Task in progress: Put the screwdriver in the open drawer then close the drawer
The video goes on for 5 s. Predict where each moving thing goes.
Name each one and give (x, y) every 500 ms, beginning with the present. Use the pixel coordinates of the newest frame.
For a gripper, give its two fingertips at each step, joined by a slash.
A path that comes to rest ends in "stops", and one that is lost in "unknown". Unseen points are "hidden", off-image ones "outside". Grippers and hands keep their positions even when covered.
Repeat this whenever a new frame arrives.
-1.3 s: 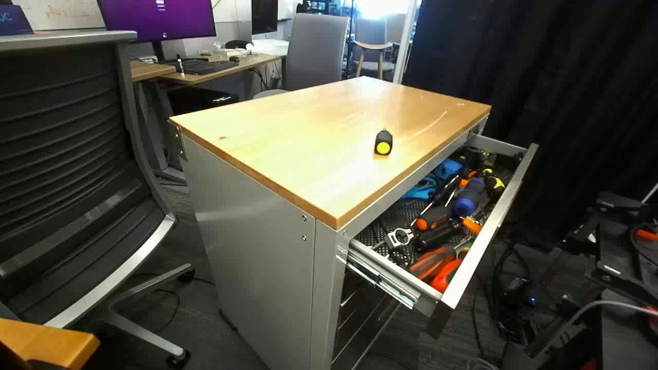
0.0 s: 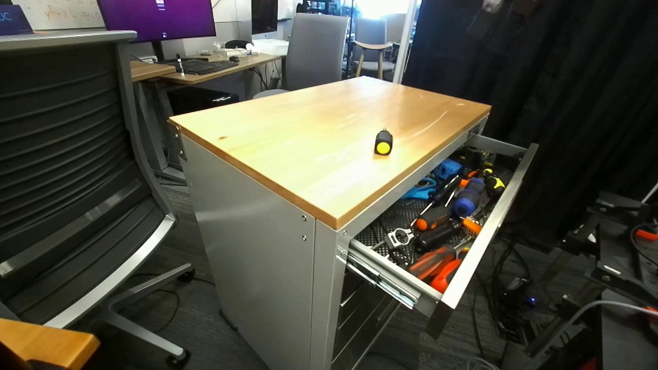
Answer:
black and yellow screwdriver: (383, 142) (383, 142) (383, 142) (379, 142) (379, 141) (411, 159) (434, 176) (420, 196) (401, 215) (396, 217) (388, 214)
metal tool drawer: (445, 220) (445, 220) (445, 220) (445, 220) (445, 220) (445, 220) (445, 220) (445, 220) (445, 220) (442, 219) (428, 213)
gripper: (494, 49)/(477, 37) (409, 112)/(378, 107) (389, 129)/(351, 127) (393, 148)/(363, 146) (391, 148)/(367, 147) (421, 164)/(396, 167) (454, 176)/(433, 183) (468, 176)/(433, 186) (532, 228)/(493, 233) (538, 245)/(526, 250) (486, 234)/(486, 234)

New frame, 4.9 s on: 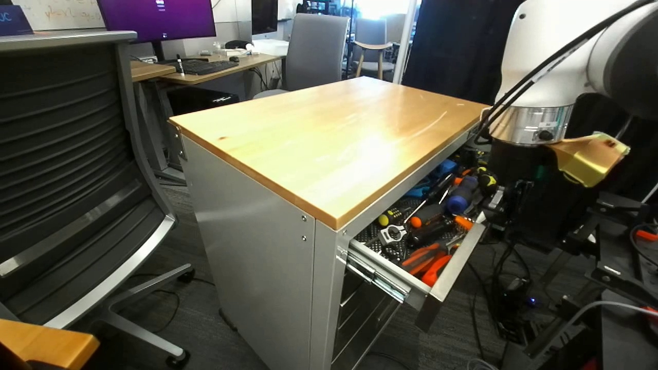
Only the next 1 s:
metal tool drawer: (437, 217) (412, 209) (401, 206)
gripper: (499, 239)/(499, 239) (449, 220)/(449, 220) (414, 204)/(414, 204)

